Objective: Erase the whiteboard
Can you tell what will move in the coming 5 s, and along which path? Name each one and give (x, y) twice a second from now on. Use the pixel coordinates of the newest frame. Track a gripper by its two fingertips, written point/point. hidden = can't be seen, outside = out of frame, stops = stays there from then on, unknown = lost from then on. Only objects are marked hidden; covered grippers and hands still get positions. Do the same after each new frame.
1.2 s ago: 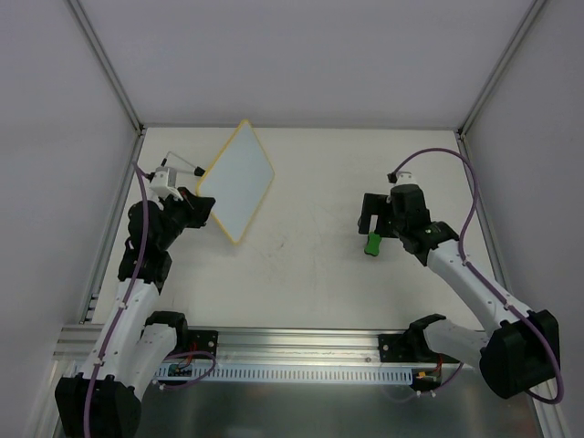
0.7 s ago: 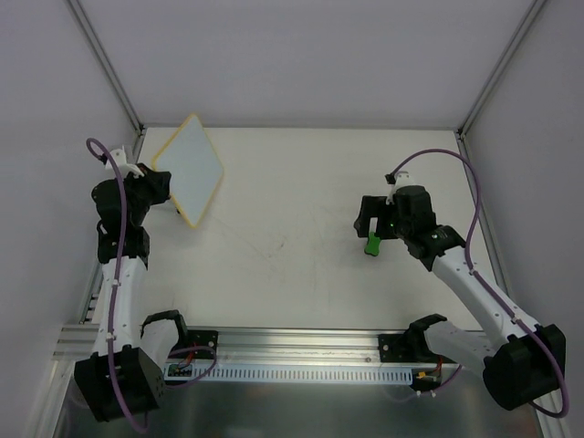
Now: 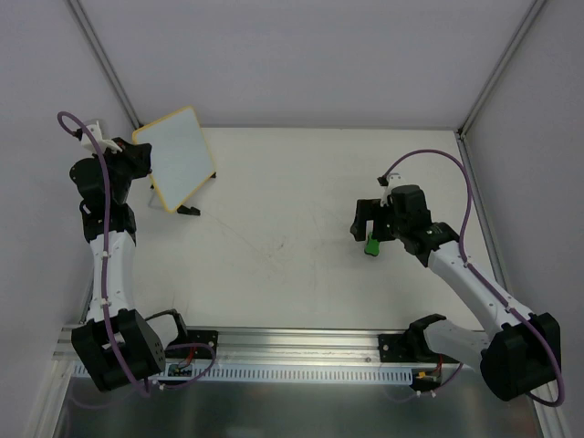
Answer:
yellow-framed whiteboard: (177, 157) (172, 157) (162, 134) (165, 140) (173, 149) (177, 155) (181, 161) (183, 162) (183, 163) (183, 165) (177, 169)
robot's left gripper: (145, 143)/(147, 143) (140, 135)/(141, 134) (126, 115)/(127, 114) (131, 118)/(132, 118) (141, 135)/(142, 135) (151, 155)/(152, 155) (156, 175)/(158, 175) (159, 179)/(160, 179) (161, 184)/(162, 184) (161, 190)/(163, 190) (162, 197)/(163, 197)
robot's right gripper: (352, 229)/(381, 226) (350, 232)/(379, 229) (350, 232)/(378, 229) (350, 234)/(379, 231) (350, 234)/(378, 231) (350, 239)/(378, 236) (351, 240)/(379, 237) (352, 243)/(380, 240) (353, 246)/(381, 243) stops

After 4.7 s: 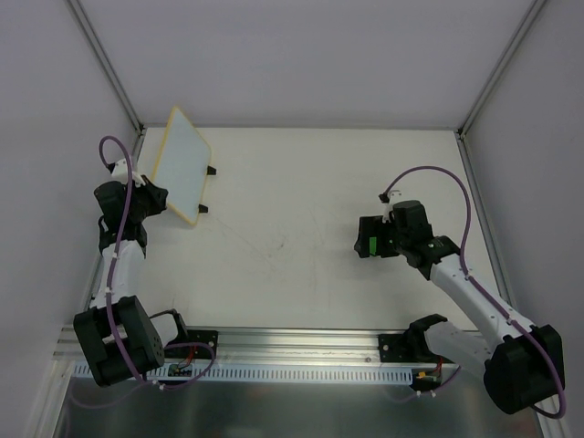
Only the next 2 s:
yellow-framed whiteboard: (182, 166) (175, 171) (169, 178) stops
robot's left gripper: (162, 193)/(163, 193) (155, 201)/(161, 200) (145, 216)/(161, 209) (139, 227)/(168, 215) (118, 209)/(152, 195)
robot's right gripper: (356, 246)/(385, 243) (357, 245)/(386, 242) (358, 246)/(387, 243) (358, 246)/(387, 243) (380, 207)/(414, 205)

